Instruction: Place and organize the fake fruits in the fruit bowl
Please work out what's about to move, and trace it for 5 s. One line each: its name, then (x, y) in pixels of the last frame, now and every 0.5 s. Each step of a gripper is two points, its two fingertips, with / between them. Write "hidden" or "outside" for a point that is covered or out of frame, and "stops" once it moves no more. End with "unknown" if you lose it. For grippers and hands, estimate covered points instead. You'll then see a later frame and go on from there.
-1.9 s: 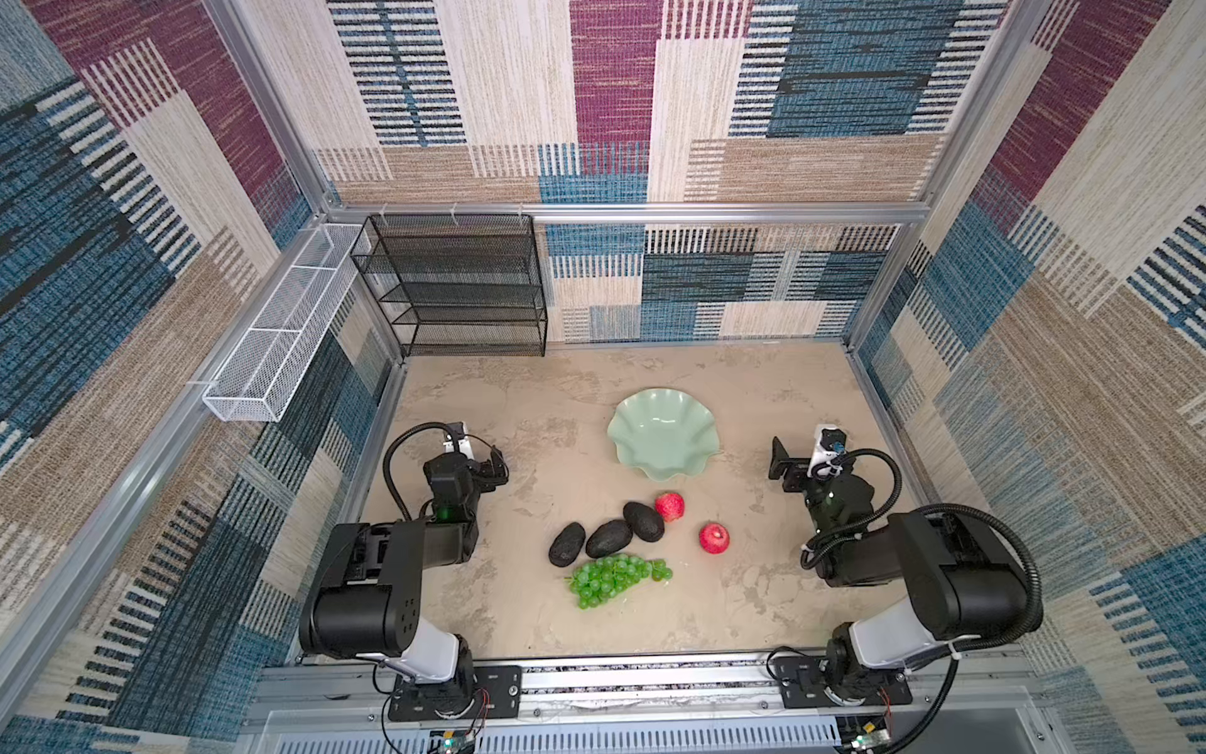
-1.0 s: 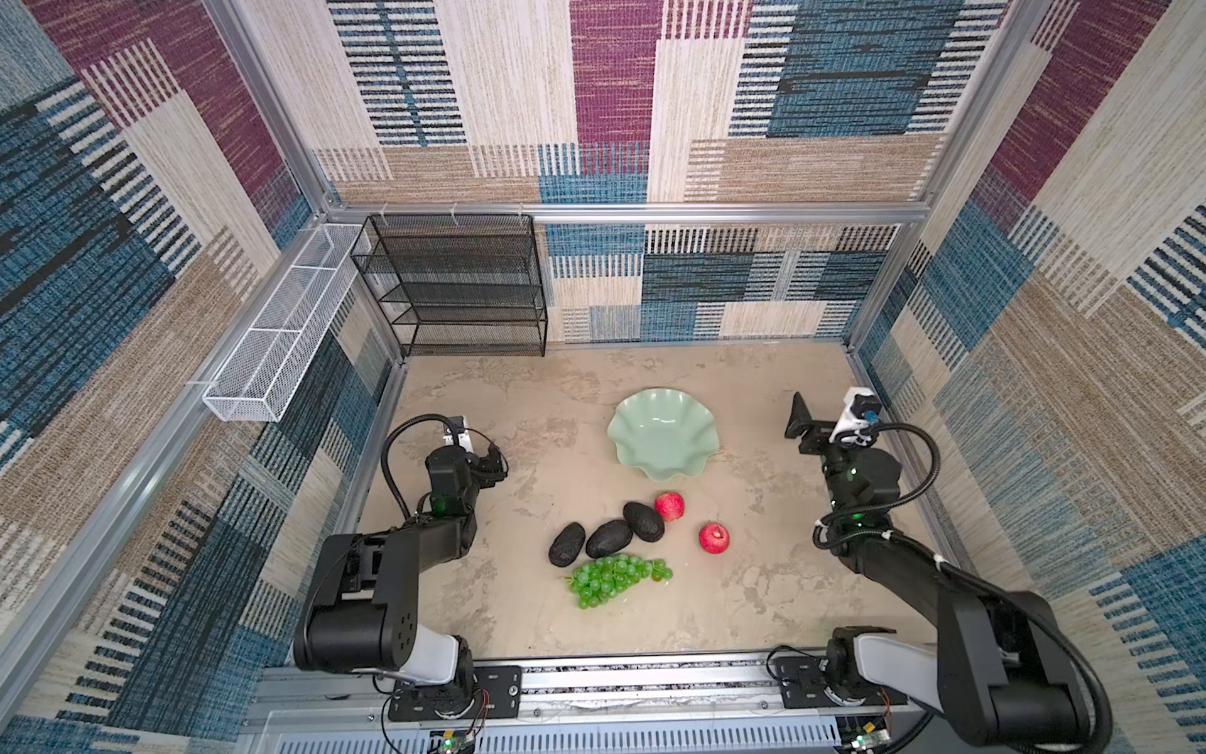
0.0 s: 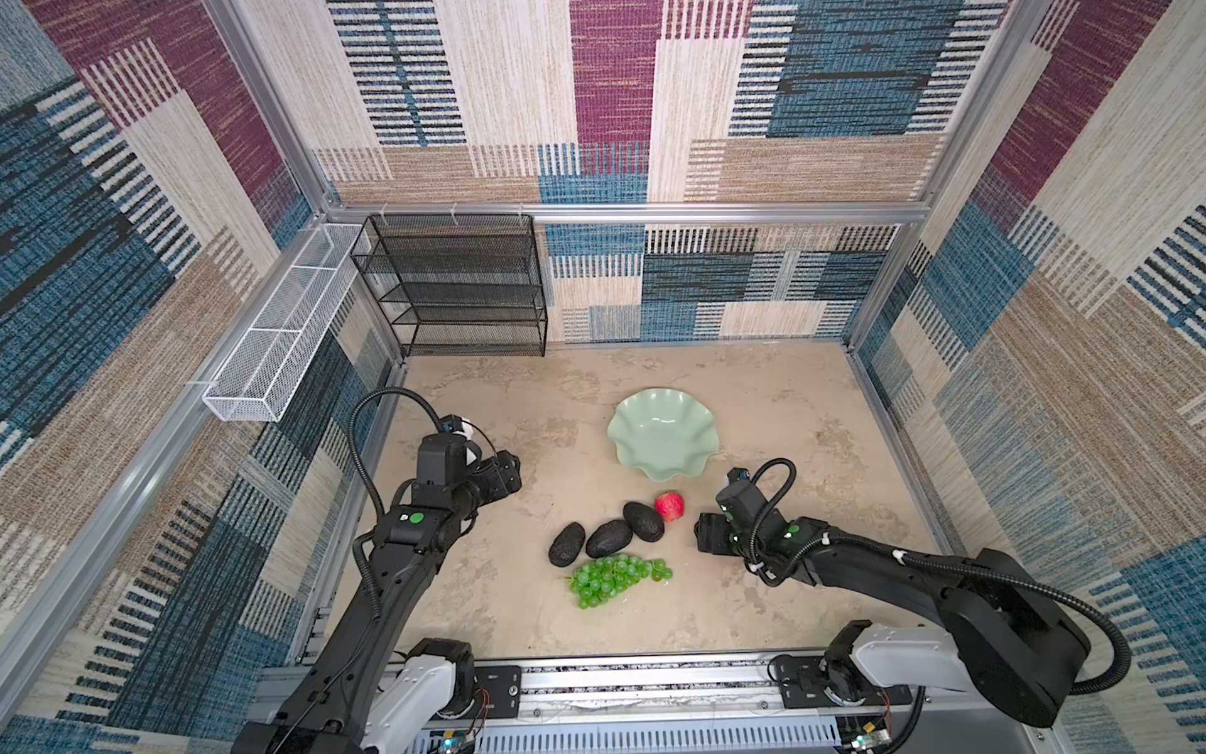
dark avocado: (565, 545) (565, 545) (565, 545) (565, 545) (563, 544) (591, 482) (680, 429) (680, 443) stops
robot's left gripper: (481, 475)/(518, 461) (487, 480)/(524, 467) (520, 509)/(558, 501) (533, 529)/(571, 524) (551, 542)/(579, 541) (580, 471)/(604, 470) (674, 420)/(697, 423) (671, 435)/(698, 440) (626, 390)/(663, 395) (506, 481)/(545, 470) (505, 493)/(544, 480)
robot's right gripper: (696, 529)/(732, 532) (689, 468)/(715, 470) (651, 429)/(675, 428) (639, 429)/(672, 426) (665, 412)/(708, 411) (693, 433)/(738, 435) (726, 463)/(770, 468) (729, 471)/(773, 477) (683, 496)/(723, 492) (654, 502)/(687, 498) (684, 505)/(709, 505)

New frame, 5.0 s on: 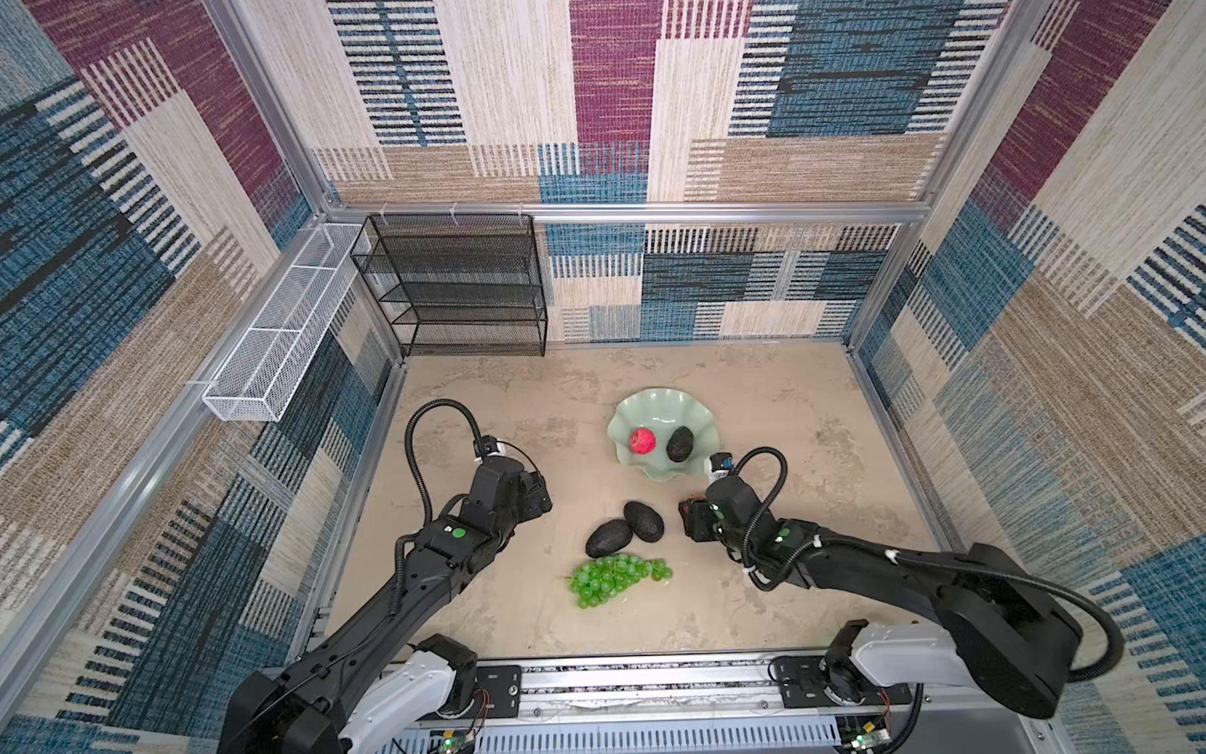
red apple: (693, 511) (686, 452) hidden (660, 458) stops
dark avocado: (609, 539) (609, 539) (609, 539) (609, 539) (606, 539) (620, 488) (654, 421) stops
robot's left gripper: (504, 493)/(543, 481) (526, 491)/(562, 480) (549, 500)/(583, 497) (587, 520)/(619, 523) (599, 534)/(625, 541) (594, 494)/(618, 502) (657, 395)/(677, 407) (661, 406)/(680, 418) (640, 386)/(671, 397) (528, 428)/(565, 422) (485, 499)/(523, 485)
robot's right gripper: (680, 506)/(706, 506) (670, 450)/(696, 447) (641, 454)/(672, 447) (658, 418)/(700, 411) (679, 428)/(723, 423) (685, 432)/(729, 428) (712, 451)/(755, 451) (718, 462)/(761, 464) (696, 465)/(737, 460) (640, 517)/(674, 499) (632, 523)/(654, 513)

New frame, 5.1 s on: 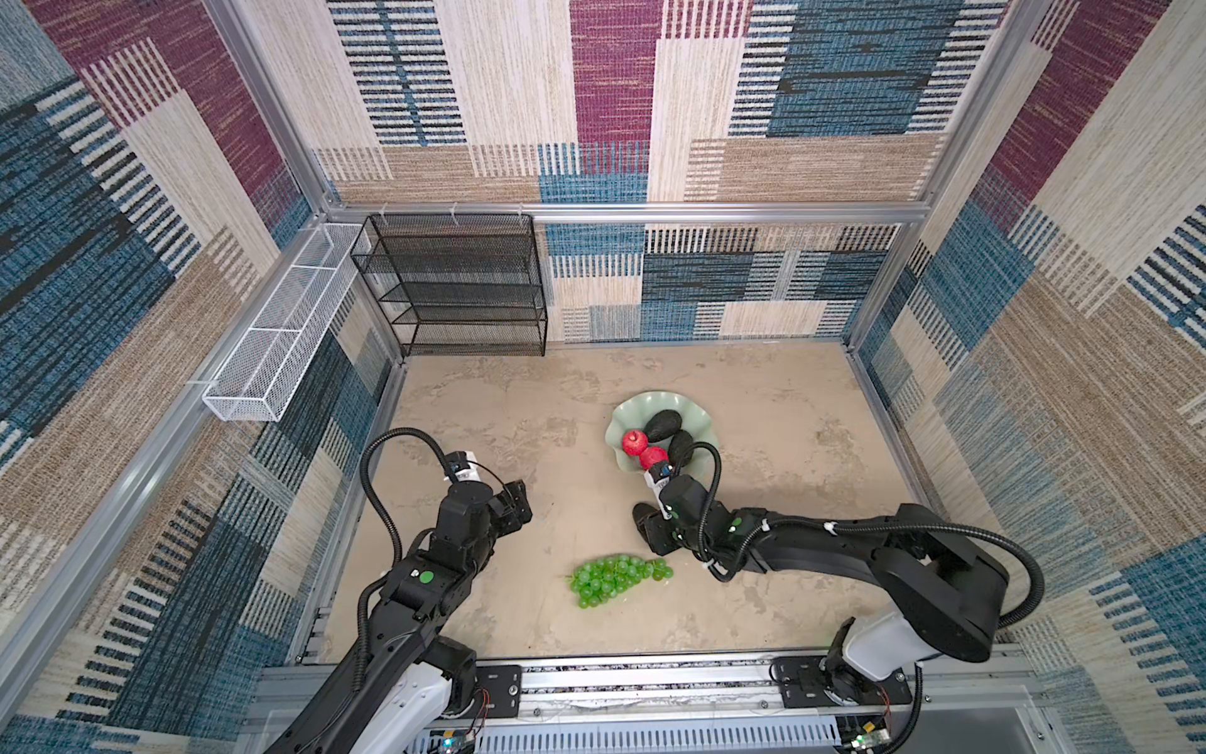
dark avocado: (650, 524) (684, 485) (661, 435) (661, 434) (661, 434) (661, 434) (661, 434) hidden hidden (663, 434) (663, 434)
green grape bunch: (616, 577) (616, 577) (616, 577) (616, 577) (616, 577) (611, 572) (621, 504) (648, 423) (637, 440) stops
robot's left gripper: (484, 499)/(522, 484) (504, 484)/(540, 470) (499, 484)/(536, 471) (496, 489)/(534, 476) (498, 486)/(535, 474) (490, 487)/(529, 474) (489, 488)/(527, 474) (486, 489)/(524, 475) (478, 489)/(518, 475) (449, 483)/(502, 473) (441, 477)/(490, 470)
robot's right gripper: (639, 526)/(660, 517) (675, 481)/(699, 477) (651, 434)/(675, 428) (651, 448)/(690, 433) (604, 593)/(616, 542) (599, 597)/(607, 565) (610, 517)/(621, 501) (634, 431)/(650, 420) (620, 445)/(652, 422) (714, 437)/(763, 429) (800, 453)/(853, 466)

